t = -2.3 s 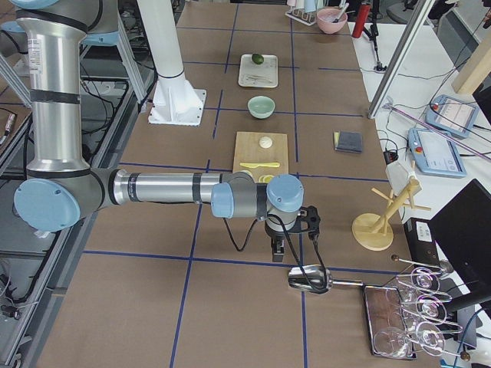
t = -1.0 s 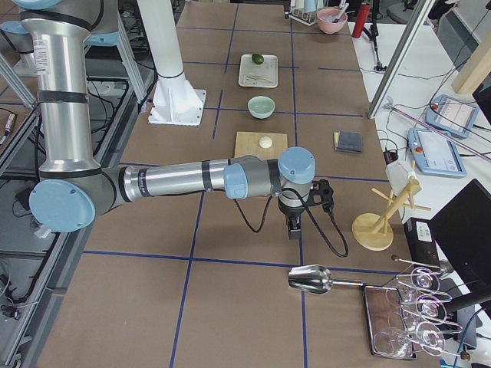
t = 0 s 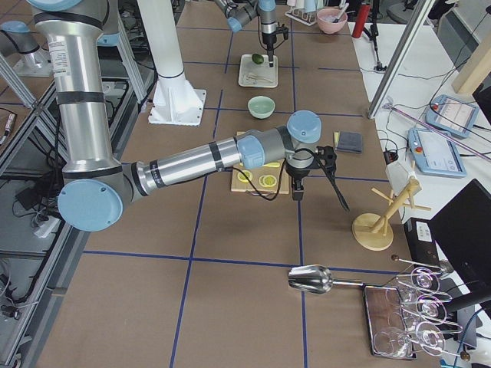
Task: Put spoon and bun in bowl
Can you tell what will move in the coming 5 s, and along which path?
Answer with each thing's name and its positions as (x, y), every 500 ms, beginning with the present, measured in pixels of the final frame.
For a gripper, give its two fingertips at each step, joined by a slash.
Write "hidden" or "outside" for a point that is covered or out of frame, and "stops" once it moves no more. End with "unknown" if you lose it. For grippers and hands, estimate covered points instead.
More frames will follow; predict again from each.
robot's left gripper: (269, 59)/(269, 67) (263, 71)/(263, 79) (261, 75)/(260, 81) (261, 77)/(261, 82) (261, 78)/(260, 80) (268, 69)/(268, 71) (278, 67)/(278, 68) (280, 75)/(282, 76) (281, 79)/(282, 80) (280, 82)/(281, 83) (277, 91)/(279, 92)
robot's right gripper: (294, 173)/(295, 197) (293, 153)/(294, 174) (293, 144)/(293, 165) (292, 143)/(293, 164) (293, 140)/(293, 161) (291, 133)/(291, 152) (284, 129)/(284, 146) (273, 128)/(272, 143) (267, 133)/(266, 147) (266, 137)/(265, 146) (268, 139)/(268, 142)

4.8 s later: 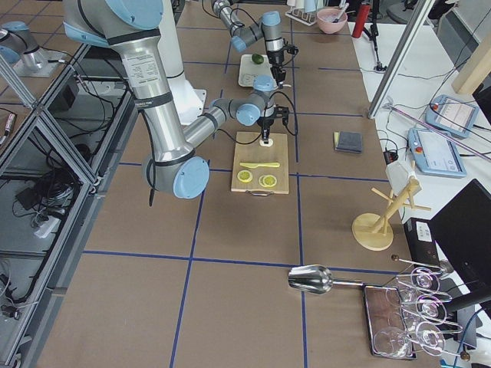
white round bun: (265, 142) (270, 137) (274, 133) (278, 128) (282, 114) (275, 104) (267, 98) (265, 105) (263, 110) stops
robot's left gripper: (278, 88)/(280, 89) (276, 95)/(277, 96) (272, 99)/(273, 99) (270, 94)/(275, 96) (280, 72)/(285, 77) (289, 51)/(291, 58) (294, 39)/(295, 47) (294, 39)/(295, 46) (294, 38)/(295, 46) (293, 35)/(294, 42) (291, 17)/(289, 25)
robot's right gripper: (266, 140)/(266, 143) (272, 137)/(271, 139) (276, 133)/(275, 134) (278, 126)/(278, 128) (282, 112)/(282, 114) (274, 99)/(274, 101) (267, 95)/(268, 97) (267, 89)/(267, 100) (266, 87)/(266, 101) (273, 91)/(272, 104) (293, 114)/(296, 128)

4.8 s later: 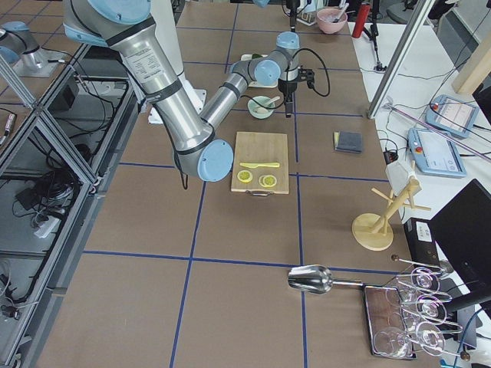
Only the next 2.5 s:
robot's left gripper: (292, 25)/(290, 32) (291, 2)/(288, 10) outside/(286, 1) outside outside outside/(282, 0)
robot's right gripper: (286, 103)/(288, 117) (303, 132)/(308, 147) (303, 163)/(311, 183) (290, 205)/(296, 230) (284, 225)/(288, 252) (280, 232)/(283, 260)

